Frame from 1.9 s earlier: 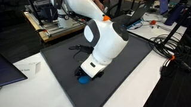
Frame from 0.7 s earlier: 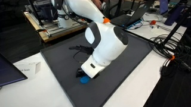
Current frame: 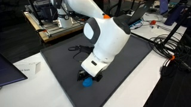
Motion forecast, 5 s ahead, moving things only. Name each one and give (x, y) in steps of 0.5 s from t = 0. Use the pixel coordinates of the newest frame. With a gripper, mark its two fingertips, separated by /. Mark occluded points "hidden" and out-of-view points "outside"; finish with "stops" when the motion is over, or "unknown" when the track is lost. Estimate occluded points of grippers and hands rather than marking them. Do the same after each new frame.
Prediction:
blue dough ball: (87, 82) (97, 81) (109, 76) (111, 71) (111, 67) (109, 61) (104, 54) (106, 49) (108, 46) (118, 42) (118, 42)
gripper: (85, 82)/(85, 82) (93, 82)/(93, 82) (106, 78)/(106, 78) (114, 76)/(114, 76) (105, 71)/(105, 71) (107, 63)/(107, 63) (102, 56)/(102, 56) (100, 50)/(100, 50) (104, 48)/(104, 48) (114, 47)/(114, 47) (113, 47)/(113, 47)

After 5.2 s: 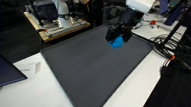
blue dough ball: (116, 42) (118, 29) (118, 15) (111, 14) (106, 23) (103, 34) (106, 49) stops
gripper: (112, 46)/(112, 46) (114, 34)/(114, 34) (114, 21)/(114, 21) (107, 18)/(107, 18) (102, 25)/(103, 25) (98, 33)/(103, 31) (94, 34)/(104, 30) (100, 36)/(110, 32) (103, 30)/(114, 26) (105, 22)/(117, 20) (108, 23)/(118, 20)

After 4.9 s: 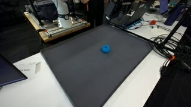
gripper: (106, 23)/(117, 20) (119, 18)/(129, 15) (125, 15)/(134, 13) (122, 25)/(130, 24) (118, 30)/(127, 32) (117, 30)/(125, 34) (115, 33)/(123, 37) (113, 37)/(121, 42) (115, 36)/(122, 42) (114, 35)/(121, 42) (113, 36)/(120, 43)

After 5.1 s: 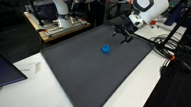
gripper: (113, 36)/(120, 43) (113, 36)/(121, 43) (111, 37)/(120, 44) (109, 38)/(118, 45) (105, 42)/(114, 49) (101, 47)/(110, 53) (98, 51)/(108, 57) (99, 57)/(109, 60) (98, 57)/(110, 58) (99, 53)/(112, 51) (100, 45)/(113, 42)

